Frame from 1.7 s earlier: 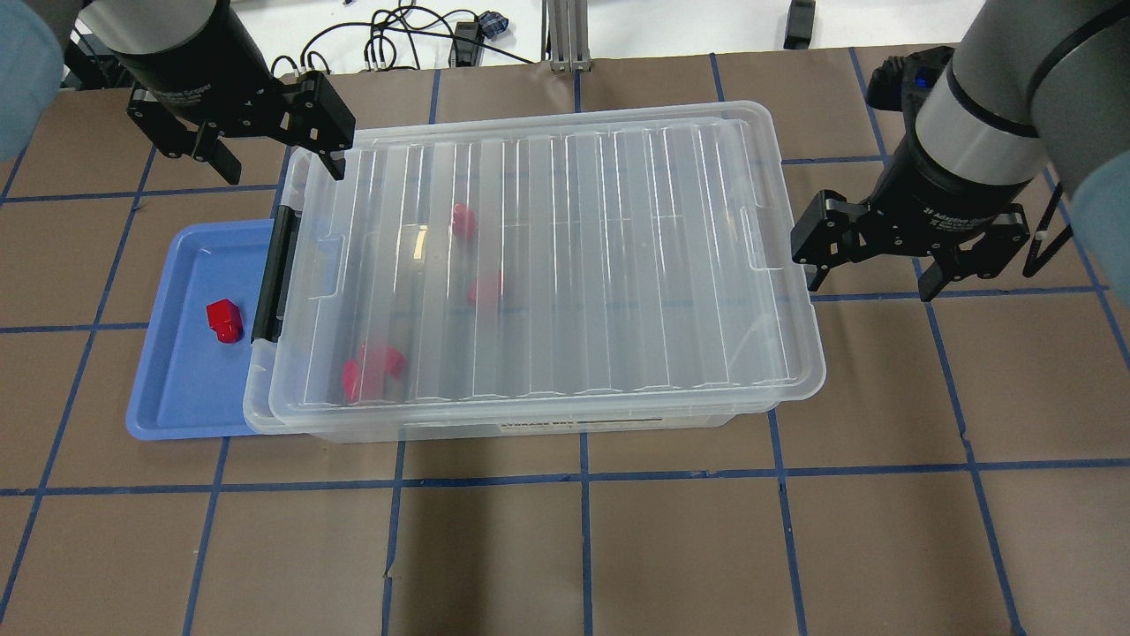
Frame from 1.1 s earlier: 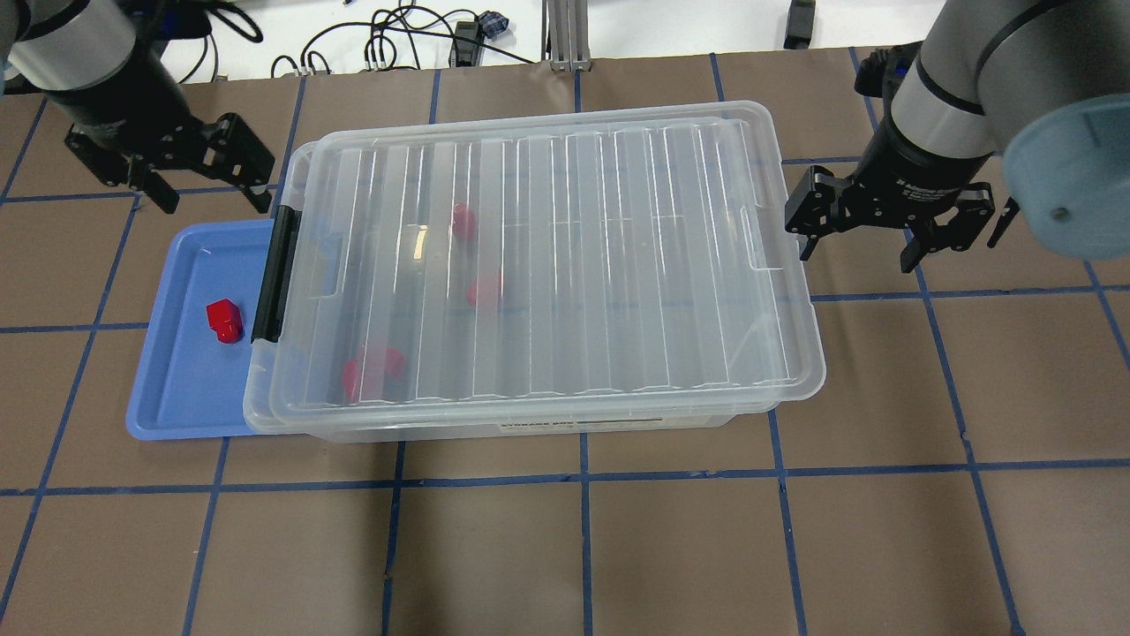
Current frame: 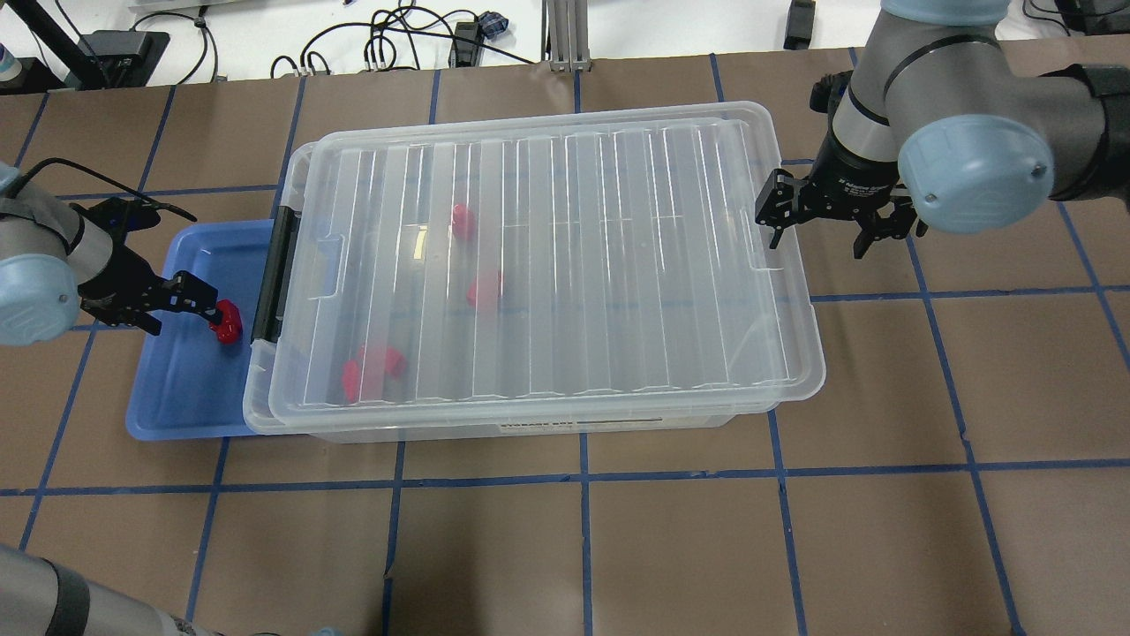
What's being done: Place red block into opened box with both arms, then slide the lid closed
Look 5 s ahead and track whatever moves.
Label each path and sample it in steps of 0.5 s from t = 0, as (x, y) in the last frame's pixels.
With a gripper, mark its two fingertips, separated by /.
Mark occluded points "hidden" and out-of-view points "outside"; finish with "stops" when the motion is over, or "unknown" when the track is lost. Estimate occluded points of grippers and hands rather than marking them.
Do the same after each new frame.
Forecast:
red block: (224, 320) (224, 320) (224, 320) (209, 309) (198, 291) (262, 243) (322, 209) (363, 242) (388, 274) (396, 302) (402, 319)
clear plastic lid: (544, 263) (554, 262) (579, 260) (618, 259) (650, 258) (683, 257) (711, 256) stops
robot's left gripper: (162, 330)/(218, 320) (192, 324)/(248, 313) (206, 328)/(257, 318) (214, 318)/(235, 314) (169, 266)/(192, 262) (216, 198)/(241, 196) (323, 207)/(350, 205) (368, 243)/(393, 242) (383, 269)/(407, 268) (387, 294)/(410, 292) (376, 309)/(409, 307)
robot's right gripper: (777, 240)/(854, 249) (786, 238)/(863, 246) (811, 236)/(888, 241) (849, 238)/(928, 238) (899, 239)/(979, 234) (934, 241)/(1013, 233) (945, 242)/(1025, 235) (950, 243)/(1030, 235) (964, 227)/(1049, 219) (981, 221)/(1074, 215) (986, 225)/(1082, 221)

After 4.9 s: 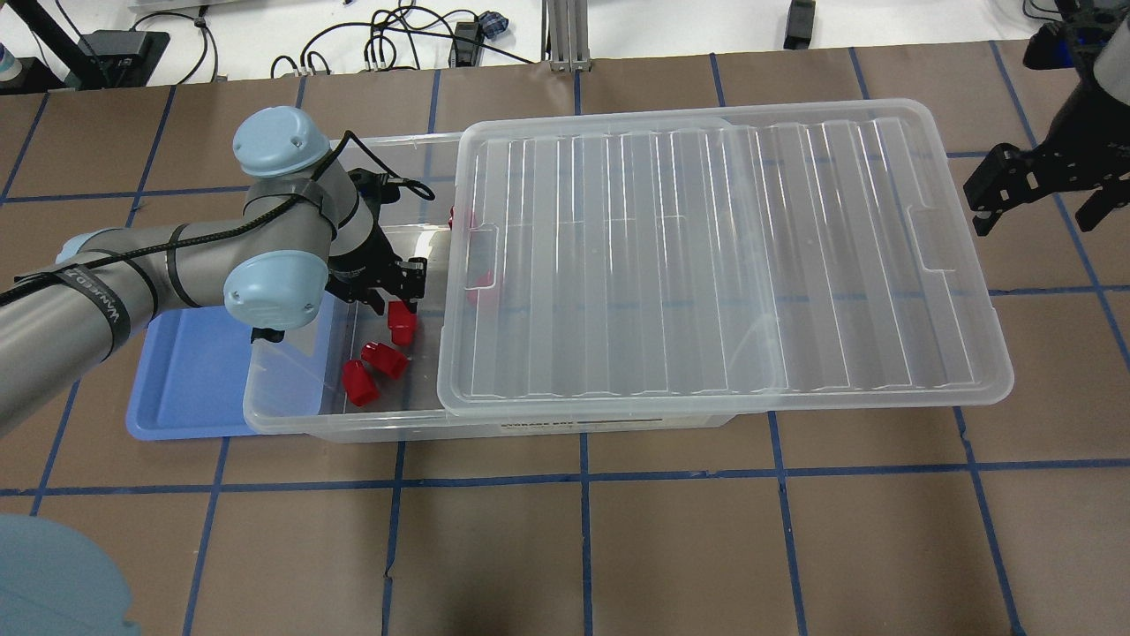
clear plastic lid: (717, 256) (717, 256) (717, 256) (717, 256) (717, 256) (717, 256) (717, 256) (694, 256) (658, 256) (606, 259) (573, 262)
robot's left gripper: (384, 311)/(410, 309) (350, 281)/(413, 278) (327, 236)/(398, 232) (273, 192)/(358, 186) (243, 182)/(335, 175) (242, 194)/(333, 187) (248, 194)/(338, 187) (248, 196)/(338, 189) (249, 202)/(339, 195) (253, 207)/(341, 200) (253, 211)/(342, 204)
robot's right gripper: (983, 226)/(1078, 222) (988, 224)/(1084, 219) (986, 227)/(1082, 222) (982, 243)/(1075, 239) (1008, 253)/(1102, 249) (1007, 260)/(1097, 261) (987, 262)/(1072, 264) (953, 255)/(1034, 256) (901, 251)/(981, 251) (845, 251)/(925, 253) (815, 253)/(895, 255)

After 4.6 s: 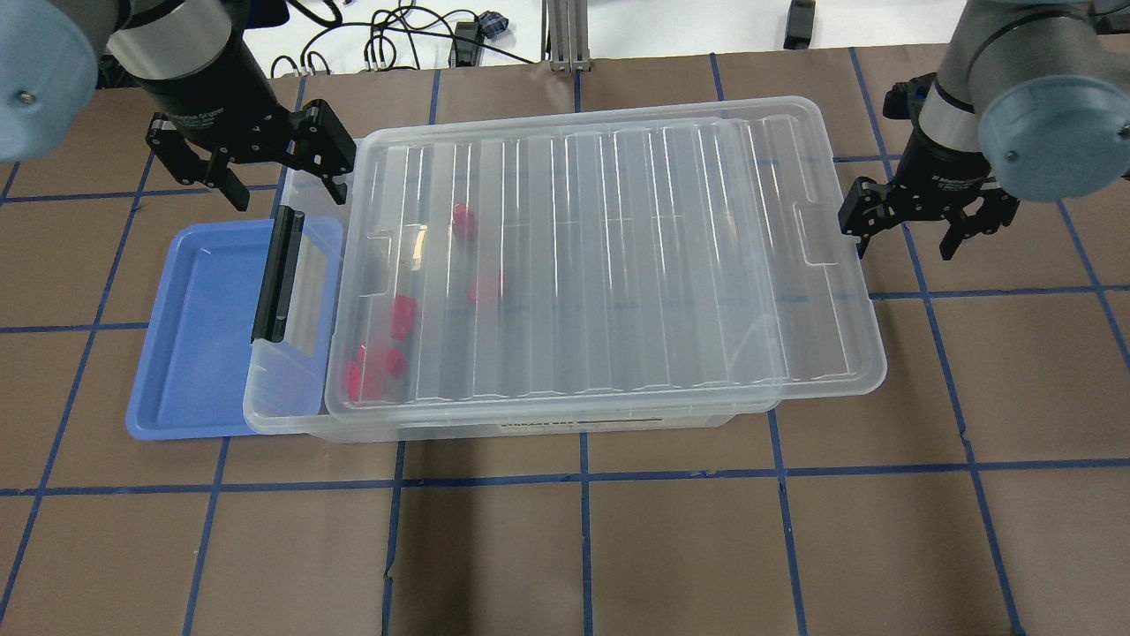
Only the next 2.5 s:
clear plastic lid: (602, 260) (568, 262) (545, 263) stops
robot's right gripper: (839, 251)/(918, 253) (812, 254)/(892, 255) (807, 253)/(887, 255) (829, 214)/(917, 216) (829, 231)/(928, 243) (813, 239)/(915, 249)

